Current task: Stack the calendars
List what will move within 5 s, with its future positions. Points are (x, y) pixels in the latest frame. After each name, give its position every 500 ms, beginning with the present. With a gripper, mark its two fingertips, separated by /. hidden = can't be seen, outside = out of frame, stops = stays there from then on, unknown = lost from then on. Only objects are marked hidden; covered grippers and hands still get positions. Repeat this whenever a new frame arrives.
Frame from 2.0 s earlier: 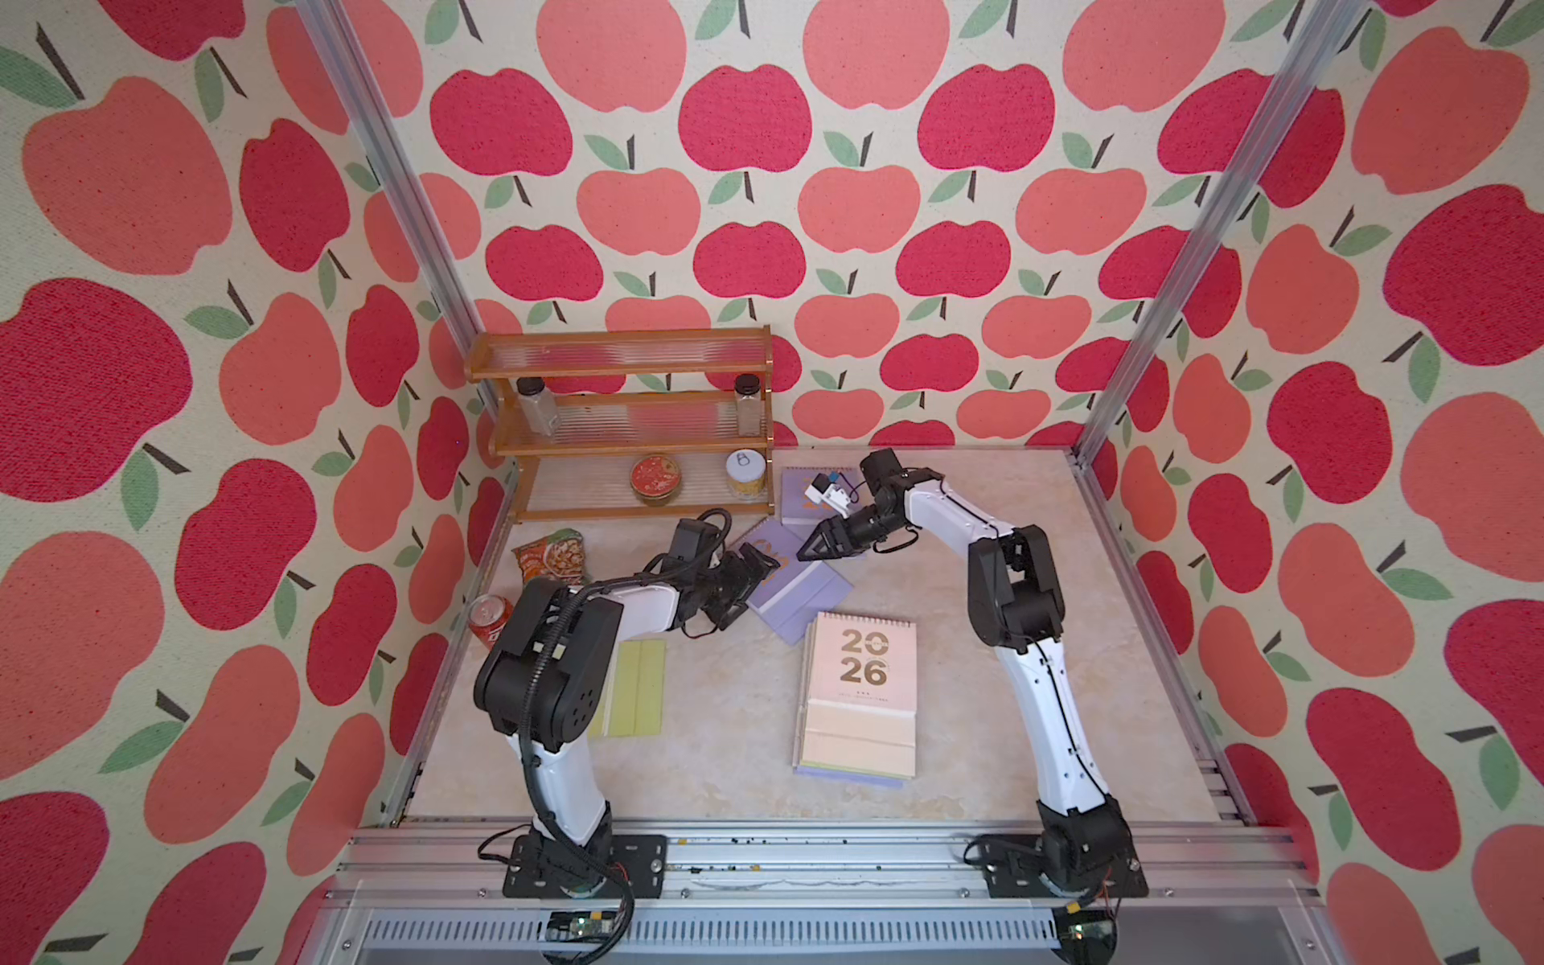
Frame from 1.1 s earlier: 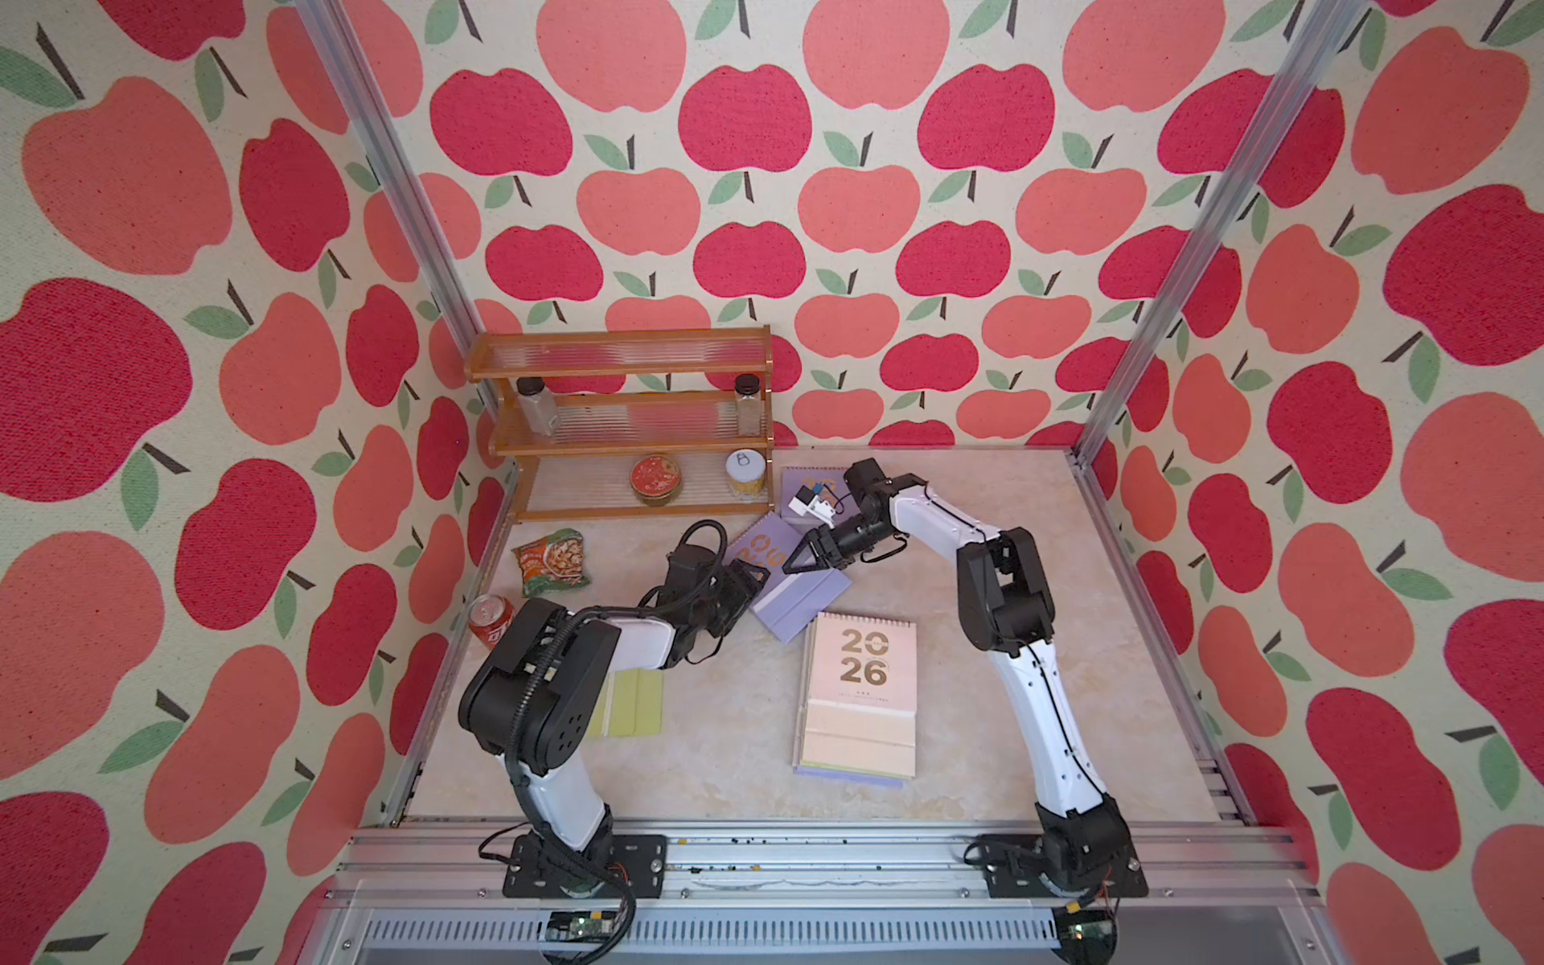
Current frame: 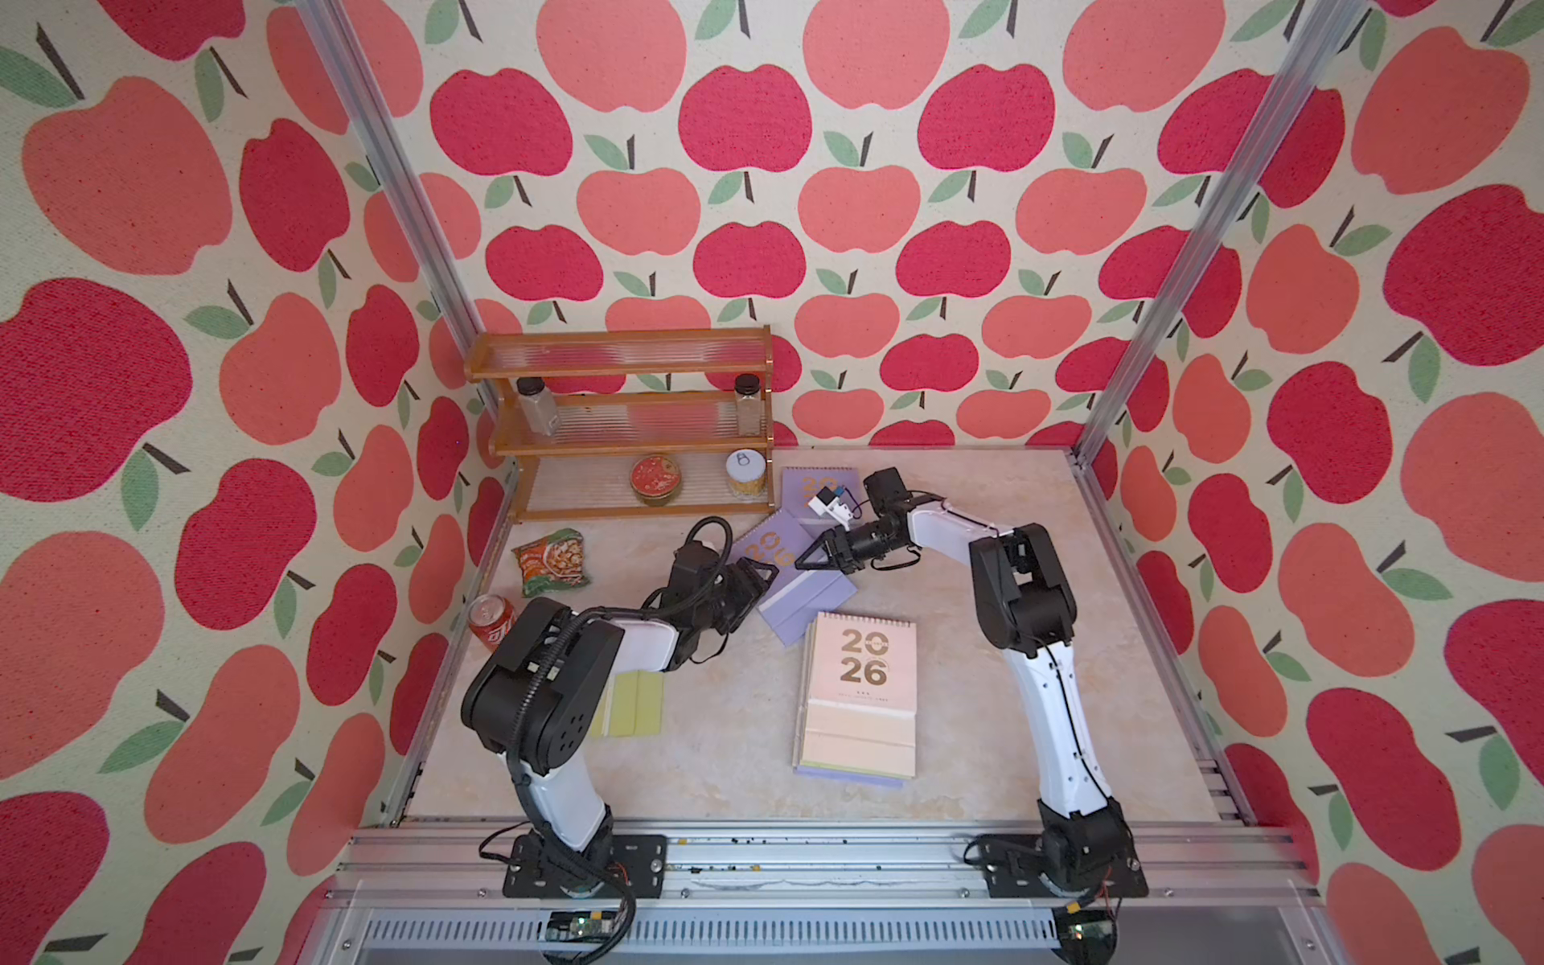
purple 2026 calendar: (791, 572) (789, 569) (787, 550) (774, 512) (772, 498) (766, 509) (768, 517) (778, 524) (798, 539) (815, 550) (819, 555)
robot's left gripper: (753, 598)/(775, 571) (754, 596)/(775, 569) (689, 547)/(713, 519) (679, 547)/(702, 519) (699, 522)/(716, 499) (732, 523)/(741, 506) (730, 511)/(735, 500) (745, 503)/(746, 501) (771, 508)/(772, 508) (793, 522)/(794, 522) (793, 520)/(794, 519)
robot's right gripper: (796, 565)/(803, 569) (798, 563)/(799, 564) (798, 542)/(800, 543) (789, 497)/(791, 498) (793, 489)/(793, 491) (787, 497)/(788, 499) (789, 506)/(789, 508) (799, 517)/(802, 523) (858, 521)/(859, 520) (844, 539)/(844, 539) (841, 534)/(841, 534)

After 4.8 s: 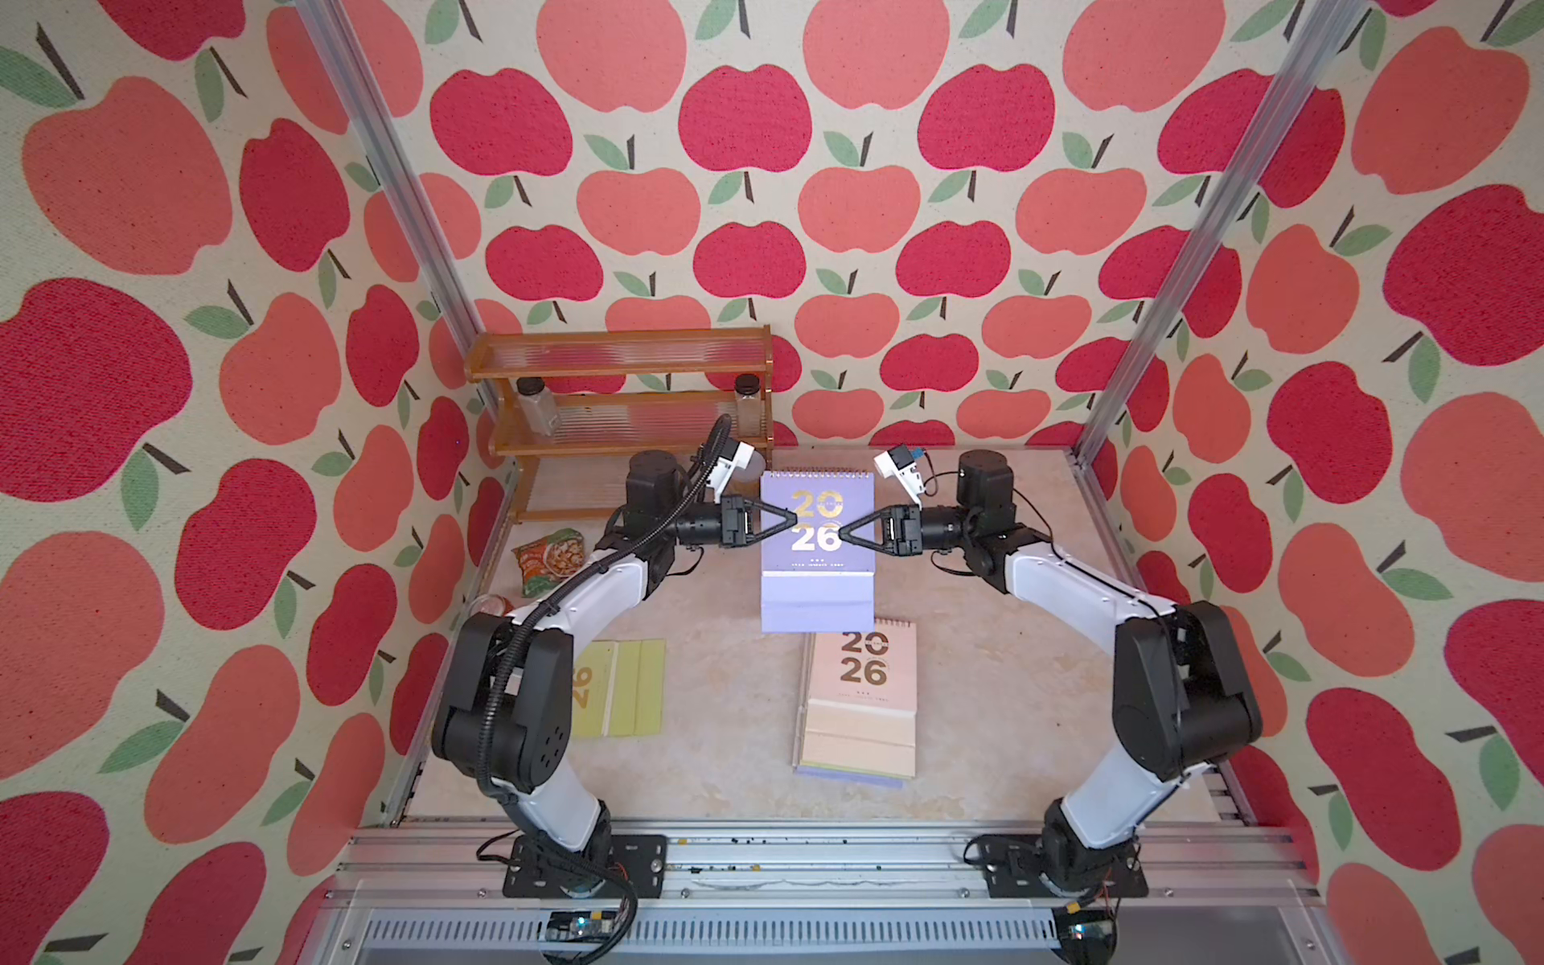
purple 2026 calendar: (818, 550) (823, 565) (856, 627) (864, 675) (862, 680) (861, 684) stops
robot's left gripper: (793, 520)/(794, 520) (778, 513)/(789, 508) (752, 510)/(766, 500) (753, 511)/(767, 502) (755, 513)/(769, 503) (758, 514)/(772, 504) (759, 515)/(773, 506) (760, 517)/(775, 507) (760, 517)/(775, 507) (766, 511)/(798, 500) (768, 535)/(813, 525)
robot's right gripper: (841, 534)/(841, 534) (845, 546)/(845, 546) (880, 604)/(881, 607) (887, 652)/(889, 655) (886, 658)/(888, 662) (882, 660)/(884, 664) (882, 663)/(890, 674) (882, 664)/(895, 677) (895, 663)/(915, 676) (921, 586)/(954, 595) (881, 505)/(908, 515)

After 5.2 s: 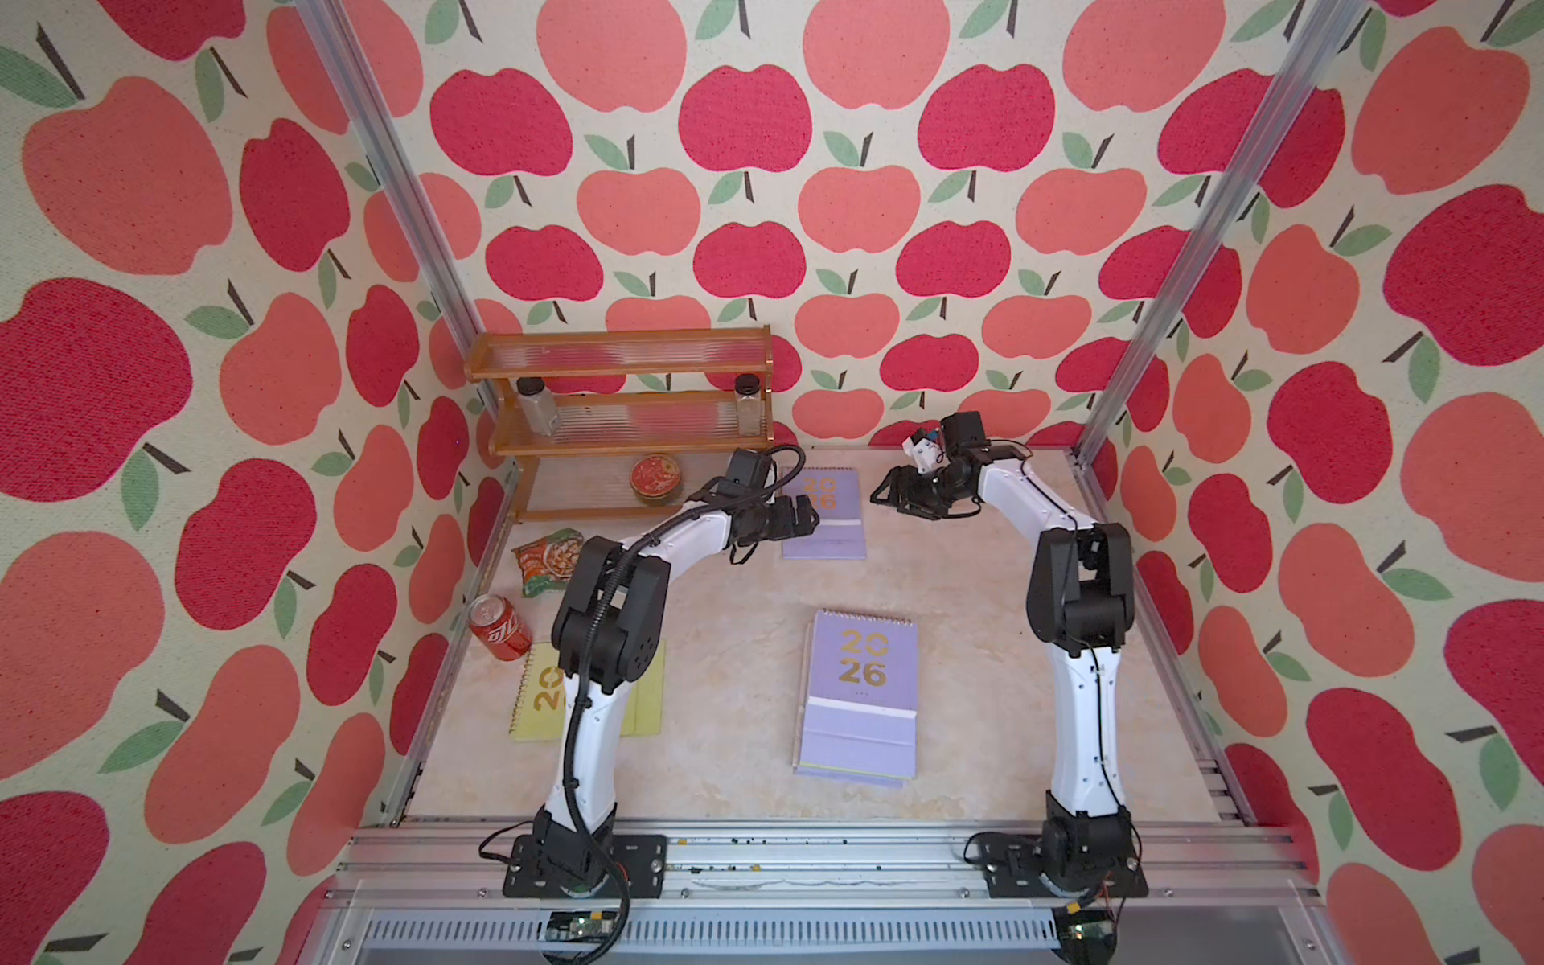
purple 2026 calendar: (823, 511) (823, 511) (821, 511) (820, 511) (827, 512) (838, 512) (842, 507) (843, 505) (851, 495) (859, 486) (855, 507)
robot's left gripper: (768, 528)/(815, 519) (762, 541)/(809, 531) (769, 527)/(813, 512) (780, 529)/(821, 510) (791, 530)/(830, 511) (800, 534)/(839, 516) (801, 534)/(840, 516) (800, 538)/(839, 521) (790, 489)/(828, 472) (786, 486)/(814, 469) (788, 484)/(812, 468)
robot's right gripper: (873, 498)/(898, 508) (860, 506)/(883, 516) (849, 504)/(870, 516) (838, 505)/(857, 516) (843, 512)/(854, 525) (853, 517)/(863, 530) (864, 510)/(867, 515) (867, 512)/(868, 515) (891, 497)/(893, 500) (900, 475)/(902, 478) (881, 512)/(882, 514)

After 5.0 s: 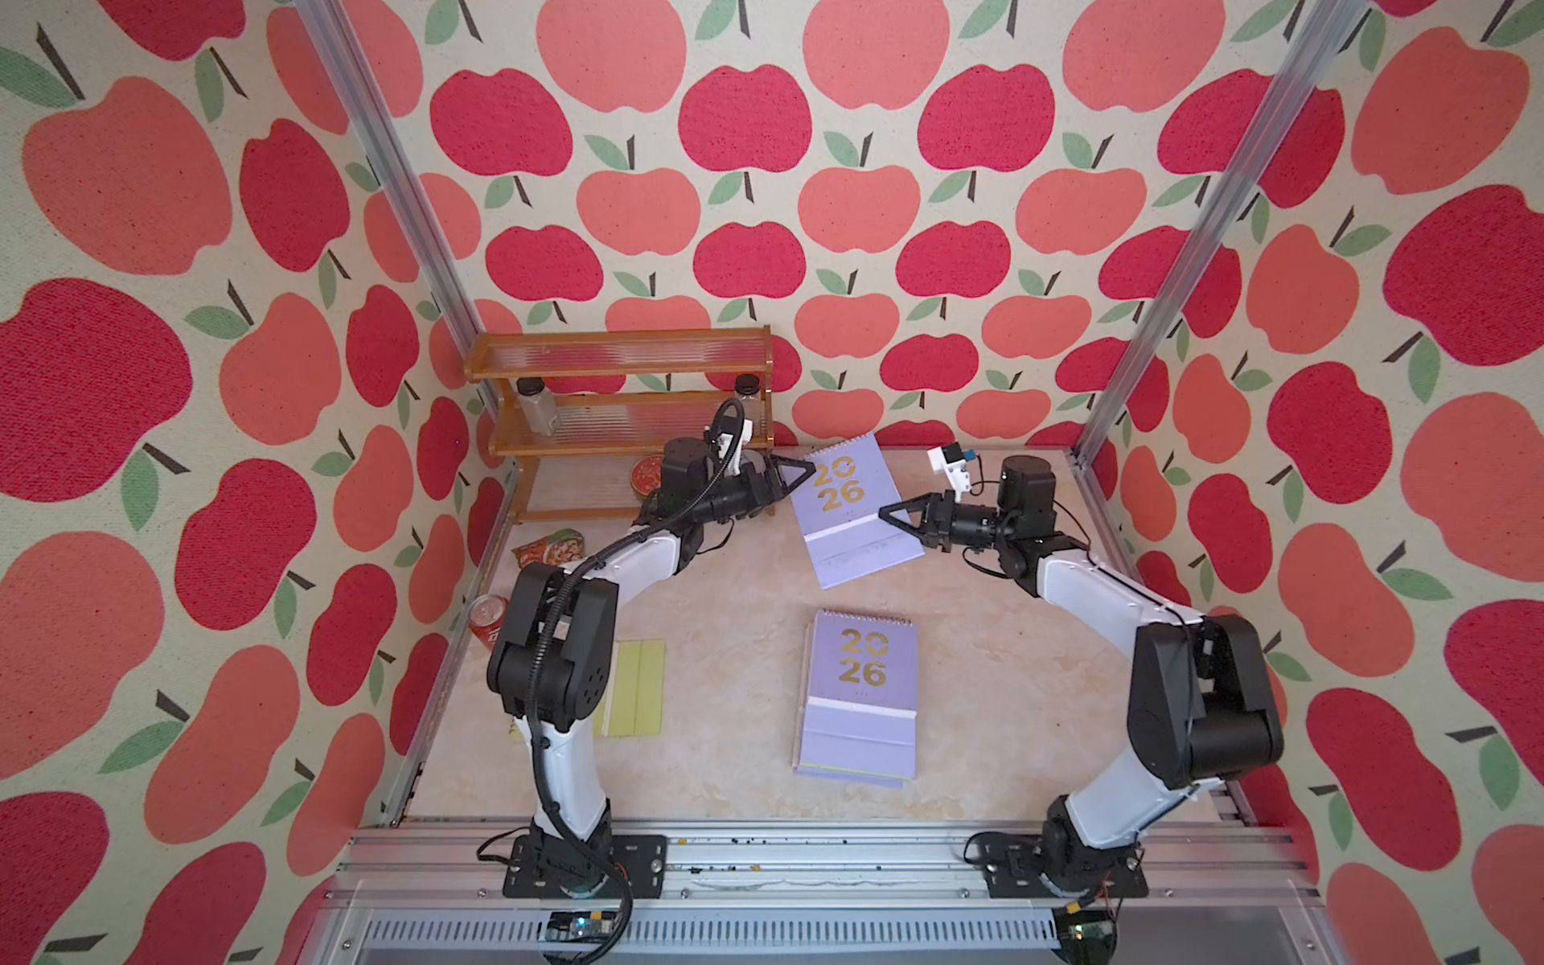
purple 2026 calendar: (854, 509) (847, 515) (845, 526) (847, 541) (857, 545) (860, 550) (866, 590) (870, 666) (861, 679) stops
robot's left gripper: (788, 484)/(812, 468) (798, 481)/(799, 479) (802, 483)/(804, 481) (813, 489)/(814, 488) (827, 491)/(828, 491) (827, 488)/(831, 487) (792, 479)/(809, 477) (775, 484)/(794, 484) stops
robot's right gripper: (881, 512)/(882, 515) (876, 521)/(877, 523) (899, 519)/(903, 528) (920, 524)/(922, 525) (890, 525)/(891, 525) (884, 527)/(884, 527) (897, 560)/(898, 562) (893, 648)/(895, 651) (886, 653)/(888, 656) (884, 654)/(886, 657) (887, 662)/(893, 669)

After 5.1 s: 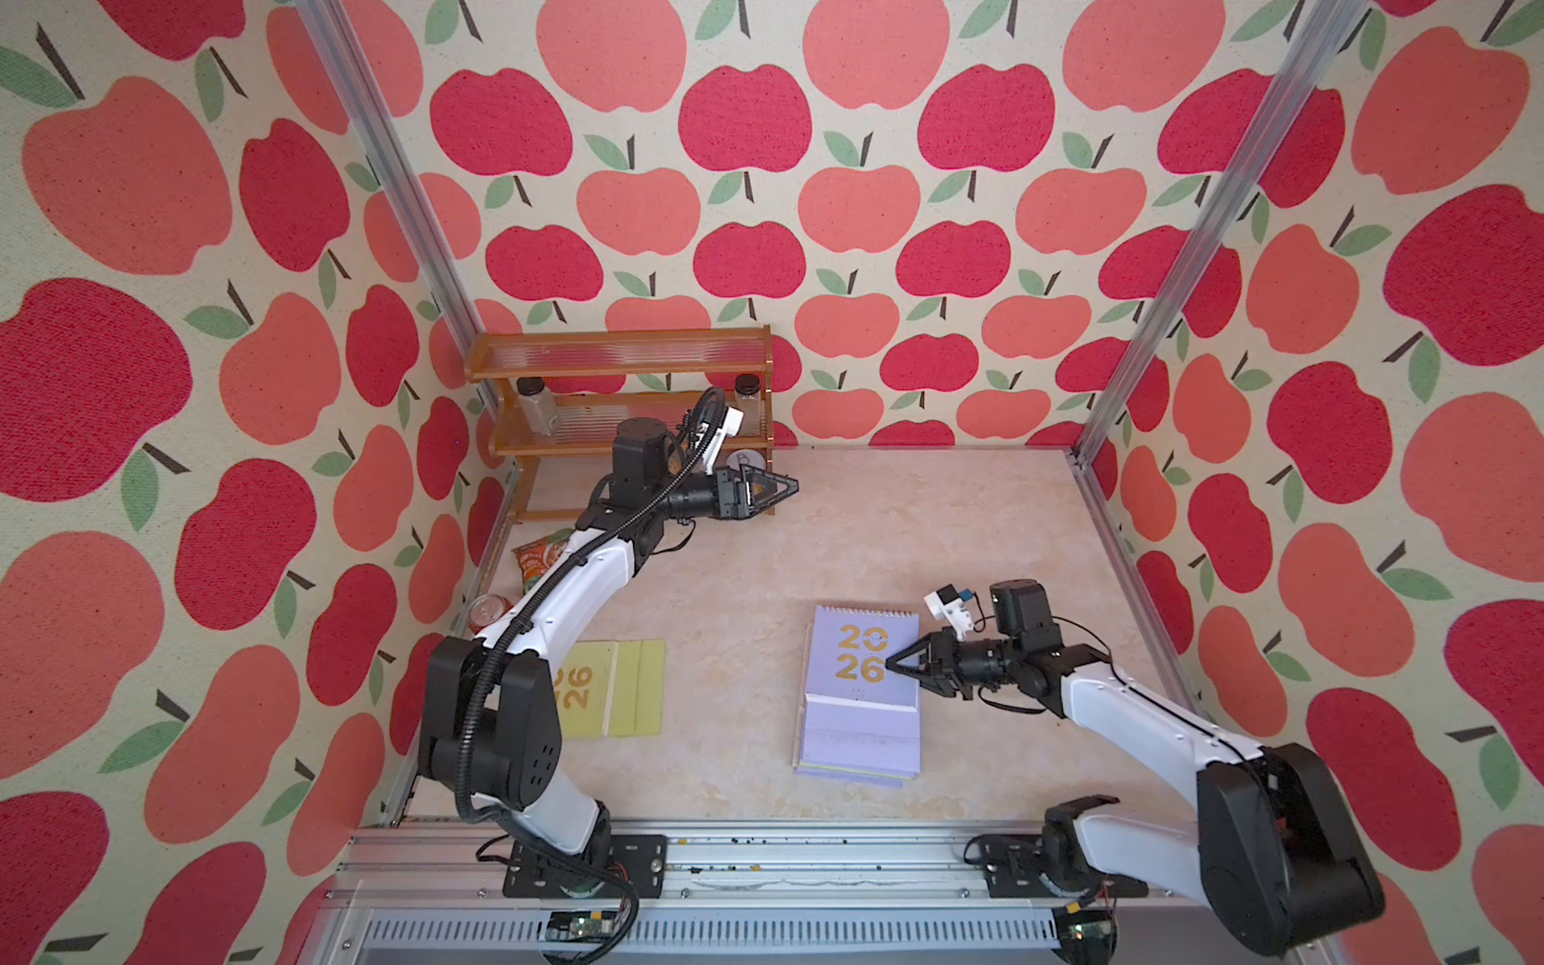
green 2026 calendar: (589, 688) (589, 688) (589, 688) (589, 688) (589, 688) (589, 688) (589, 688) (589, 686) (591, 683) (605, 681) (627, 683)
robot's left gripper: (776, 486)/(794, 486) (776, 487)/(795, 487) (763, 492)/(785, 490) (631, 549)/(682, 521) (549, 708)/(593, 644) (568, 765)/(595, 696) (579, 759)/(595, 691) (580, 751)/(590, 686) (583, 736)/(591, 673) (586, 729)/(593, 668) (588, 724)/(596, 663)
robot's right gripper: (888, 664)/(894, 671) (889, 656)/(904, 670) (920, 658)/(953, 671) (869, 550)/(901, 549) (686, 582)/(707, 569) (641, 631)/(659, 618) (638, 636)/(655, 623) (625, 627)/(641, 616) (623, 631)/(638, 621) (633, 653)/(647, 641) (662, 673)/(678, 661)

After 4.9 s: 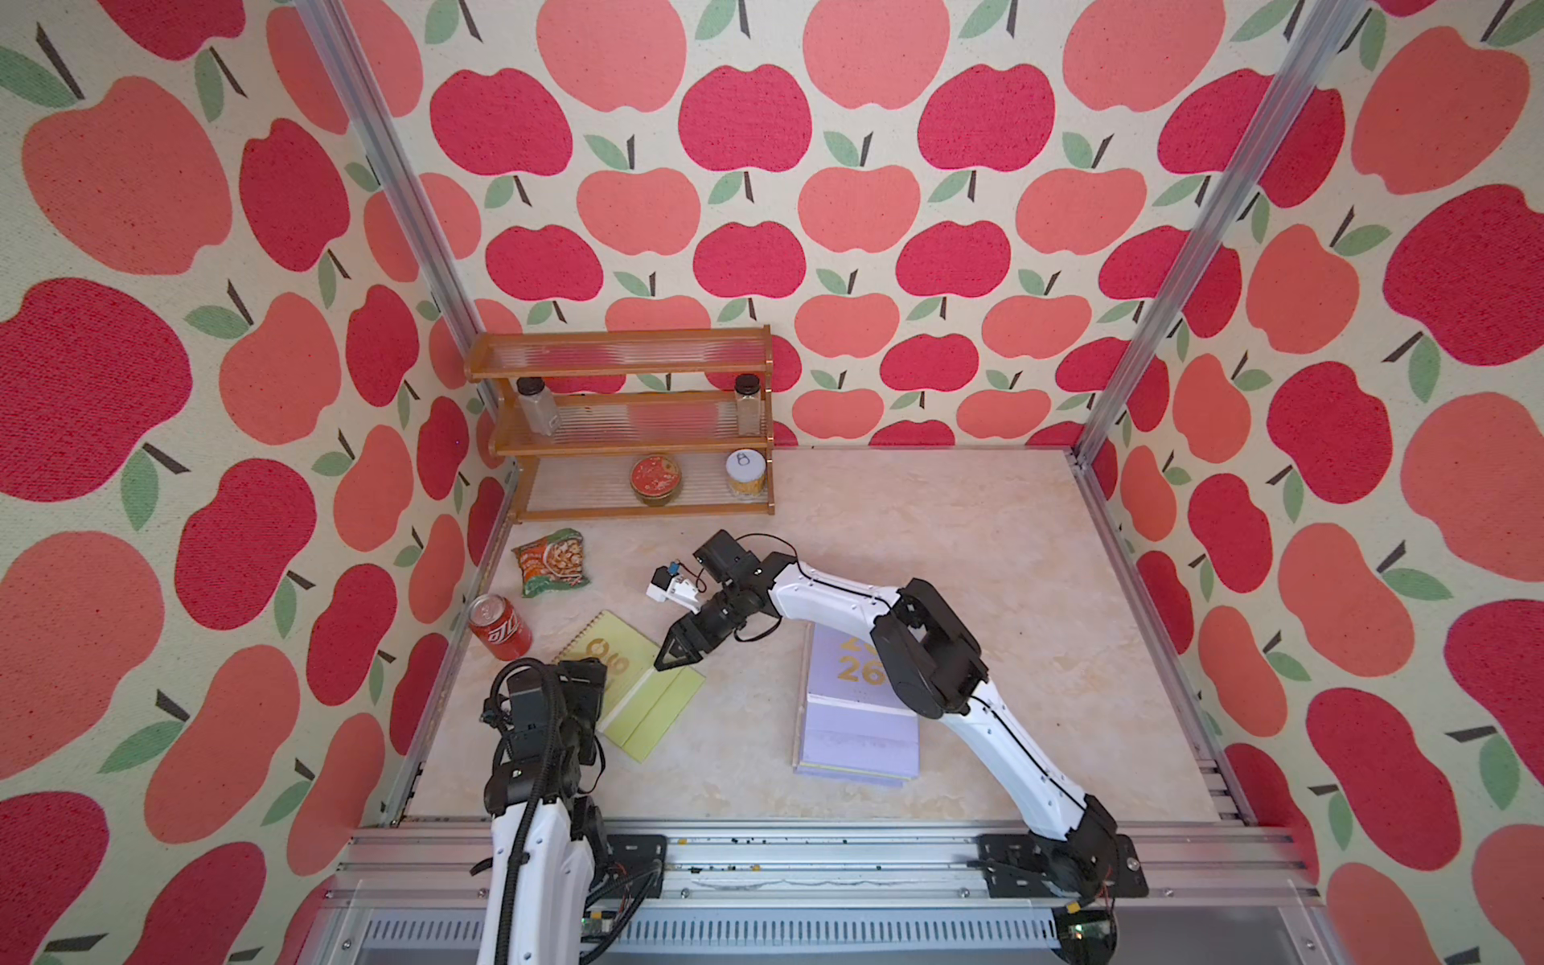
green 2026 calendar: (622, 683) (643, 679) (654, 668) (654, 668) (654, 668) (658, 661) (659, 650) (657, 638) (658, 639) (665, 633) (663, 622)
robot's left gripper: (588, 726)/(595, 665) (594, 707)/(607, 649) (602, 674)/(626, 622) (584, 677)/(614, 625) (594, 691)/(624, 640) (608, 670)/(638, 624) (610, 636)/(641, 594) (641, 627)/(665, 593) (631, 630)/(652, 599) (642, 624)/(644, 620) (640, 602)/(642, 598)
robot's right gripper: (656, 668)/(672, 656) (679, 677)/(695, 667) (698, 595)/(716, 589) (695, 612)/(714, 608) (682, 627)/(700, 622) (676, 634)/(695, 629) (682, 624)/(700, 623) (678, 629)/(694, 628) (680, 627)/(696, 627) (685, 622)/(700, 622) (714, 585)/(731, 586)

